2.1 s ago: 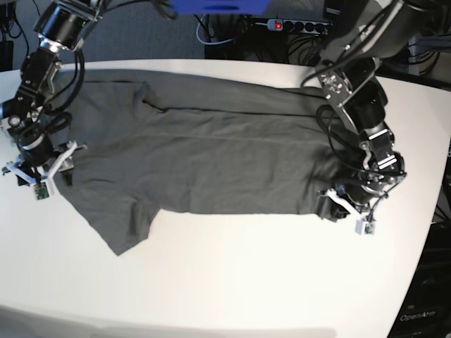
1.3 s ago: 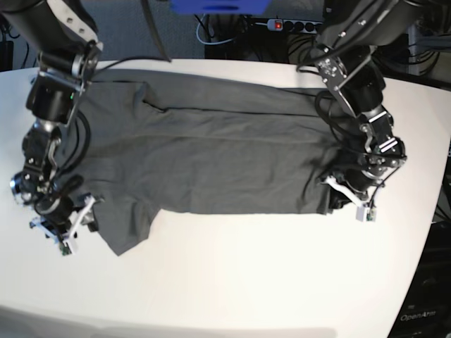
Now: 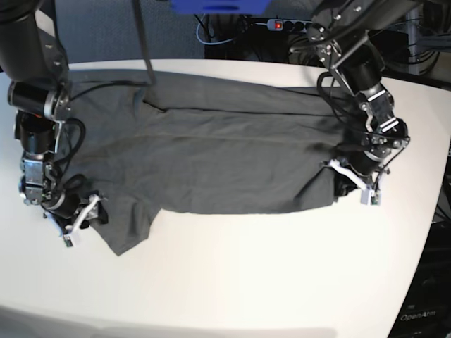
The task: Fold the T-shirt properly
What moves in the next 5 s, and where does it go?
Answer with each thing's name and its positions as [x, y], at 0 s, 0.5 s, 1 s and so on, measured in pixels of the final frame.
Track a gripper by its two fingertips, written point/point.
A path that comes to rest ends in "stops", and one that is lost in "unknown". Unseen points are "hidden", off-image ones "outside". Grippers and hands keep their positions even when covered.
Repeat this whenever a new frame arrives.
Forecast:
dark grey T-shirt: [195, 151] [195, 150] [195, 149] [195, 149] [195, 148] [198, 144] [199, 138] stops
robot's left gripper: [339, 180]/[337, 180] [341, 177]/[339, 177] [348, 170]/[347, 170] [349, 170]/[347, 170] [354, 168]/[352, 168] [357, 167]/[355, 167] [364, 164]/[362, 164] stops
robot's right gripper: [104, 223]/[88, 226] [101, 221]/[85, 224] [110, 215]/[93, 217] [111, 212]/[102, 214] [108, 210]/[104, 211] [103, 196]/[98, 197] [91, 207]/[86, 209] [92, 216]/[86, 218] [90, 223]/[84, 225] [89, 225]/[73, 227] [97, 221]/[77, 223]

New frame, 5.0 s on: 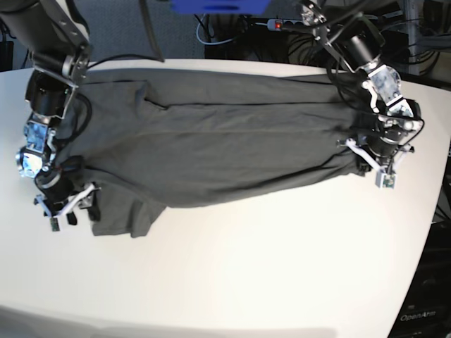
dark grey T-shirt: [199, 138] [199, 138] [199, 138] [199, 137] [201, 132] [206, 128] stops
robot's left gripper: [365, 164]/[363, 164] [364, 164]/[363, 164] [364, 164]/[363, 164] [365, 164]/[363, 164] [370, 159]/[368, 159] [386, 166]/[384, 166] [390, 163]/[388, 163] [383, 198]/[381, 198] [363, 188]/[361, 187] [365, 193]/[363, 193] [372, 196]/[350, 192]
robot's right gripper: [97, 221]/[77, 223] [110, 216]/[90, 218] [100, 215]/[100, 215] [90, 222]/[89, 223] [71, 204]/[70, 205] [50, 187]/[49, 187] [52, 169]/[51, 169] [56, 171]/[55, 171] [63, 171]/[62, 171] [66, 166]/[65, 167] [66, 167]/[65, 167]

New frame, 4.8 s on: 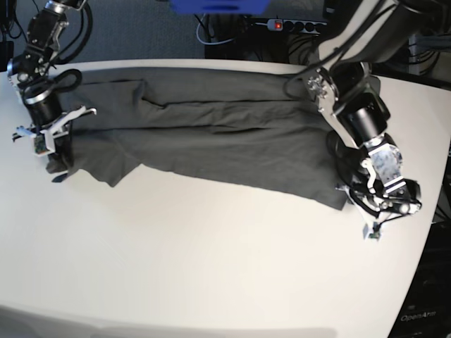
dark grey T-shirt: [209, 126] [209, 126] [209, 127] [209, 128] [209, 129] [210, 123] [208, 116] [207, 111] [205, 108] [199, 103] [196, 101]
robot's left gripper: [372, 194]/[355, 190] [367, 199]/[345, 195] [349, 199]/[327, 195] [338, 197]/[336, 197] [349, 194]/[348, 194] [361, 181]/[360, 180] [373, 168]/[372, 168] [377, 161]/[375, 160] [378, 153]/[376, 152] [367, 135]/[365, 135] [363, 127]/[361, 126]
robot's right gripper: [66, 167]/[65, 167] [66, 167]/[65, 167] [66, 166]/[65, 166] [66, 166]/[65, 166] [66, 167]/[65, 167] [63, 166]/[62, 166] [55, 156]/[54, 156] [47, 149]/[46, 149] [46, 134]/[45, 134] [33, 123]/[32, 124] [28, 116]/[28, 116]

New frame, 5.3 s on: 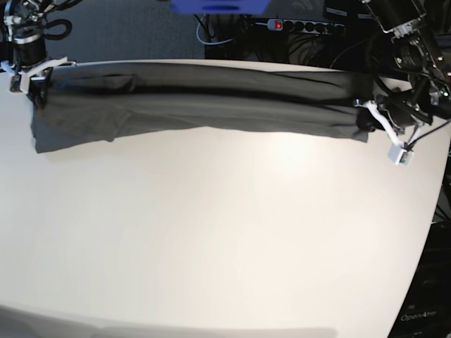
dark grey T-shirt: [195, 101] [195, 100] [195, 100] [195, 100] [195, 100] [195, 100] [195, 100] [195, 100] [195, 100] [192, 103] [188, 117]
robot's left gripper: [363, 127]/[361, 126] [358, 118]/[356, 117] [360, 118]/[358, 118] [360, 118]/[358, 118] [359, 120]/[357, 120] [368, 116]/[355, 112] [393, 108]/[377, 104] [360, 111]/[359, 111] [362, 116]/[361, 115] [355, 115]/[354, 114] [344, 132]/[344, 132]
robot's right gripper: [32, 107]/[31, 107] [43, 93]/[42, 93] [44, 89]/[30, 86] [34, 91]/[12, 83] [34, 95]/[11, 87] [34, 99]/[11, 91] [25, 103]/[6, 97] [31, 105]/[30, 105] [49, 106]/[48, 106] [48, 110]/[48, 110] [46, 127]/[46, 127]

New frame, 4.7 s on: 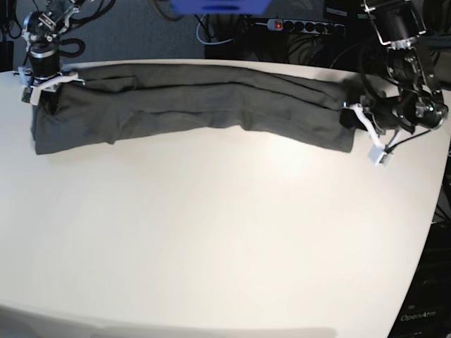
dark grey T-shirt: [190, 104] [188, 125] [186, 144] [187, 149] [185, 152] stops
robot's left gripper: [344, 121]/[343, 121] [343, 137]/[342, 137] [343, 143]/[342, 143] [351, 143]/[351, 143] [349, 146]/[349, 146] [329, 157]/[328, 157] [347, 156]/[346, 156] [344, 173]/[343, 173] [385, 148]/[385, 147] [374, 150]/[360, 147] [380, 153]/[354, 149]
robot's right gripper: [48, 111]/[48, 111] [45, 137]/[45, 137] [41, 159]/[41, 159] [37, 159]/[37, 159] [36, 156]/[36, 156] [37, 155]/[37, 155] stops

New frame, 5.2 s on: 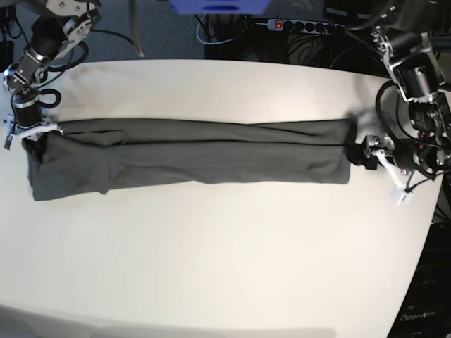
robot's left gripper: [372, 155]/[348, 152] [356, 158]/[332, 152] [355, 156]/[331, 147] [355, 148]/[331, 140] [358, 150]/[335, 142] [363, 135]/[340, 125] [305, 144]/[283, 134] [318, 137]/[298, 130] [338, 136]/[319, 130] [350, 142]/[329, 135] [347, 143]/[333, 138]

